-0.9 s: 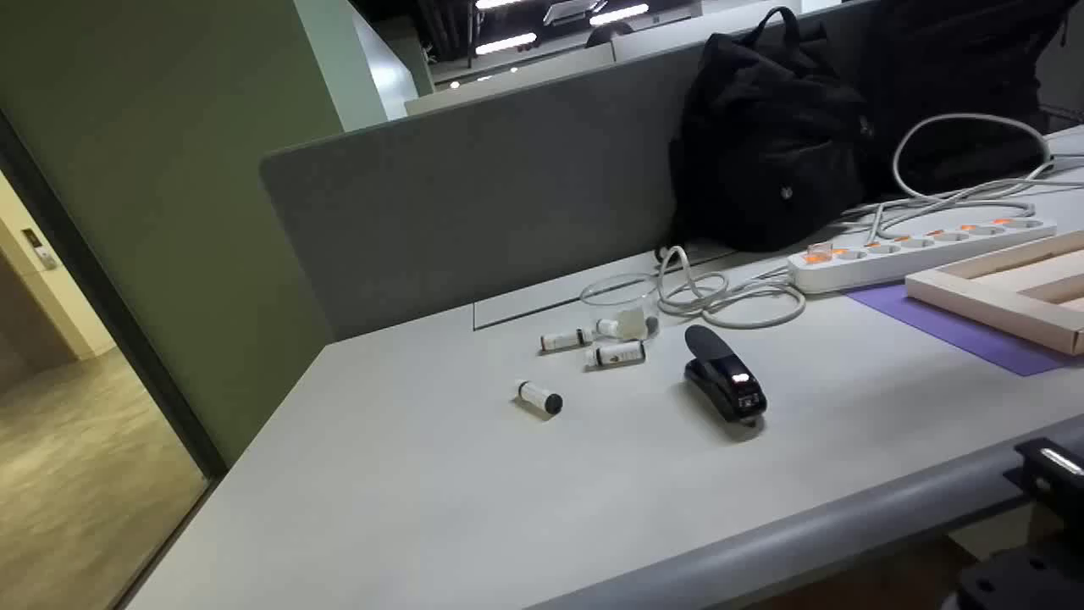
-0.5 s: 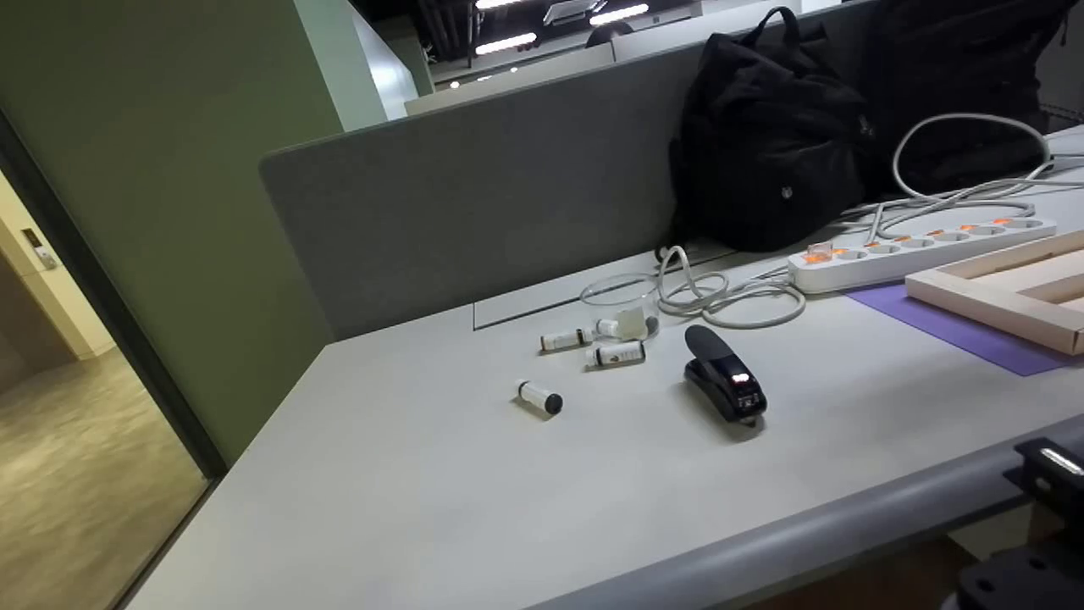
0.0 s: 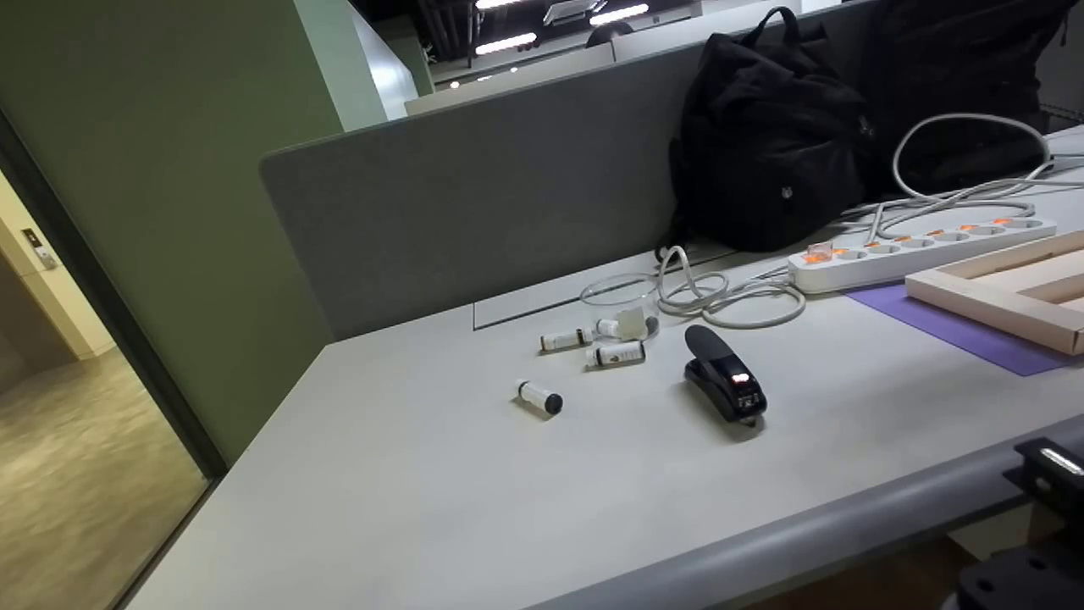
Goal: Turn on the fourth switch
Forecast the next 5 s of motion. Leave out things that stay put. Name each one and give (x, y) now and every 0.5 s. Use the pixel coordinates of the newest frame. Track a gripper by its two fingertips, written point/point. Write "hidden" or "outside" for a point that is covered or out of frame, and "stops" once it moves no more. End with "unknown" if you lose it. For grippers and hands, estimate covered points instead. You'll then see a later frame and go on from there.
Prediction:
black robot gripper: outside outside (844, 114)/(864, 110) (850, 177)/(859, 177) (852, 183)/(859, 183) (861, 192)/(868, 192) (899, 220)/(908, 219) (903, 237)/(911, 235) (903, 239)/(911, 237) (905, 239)/(914, 237) (911, 238)/(921, 236)

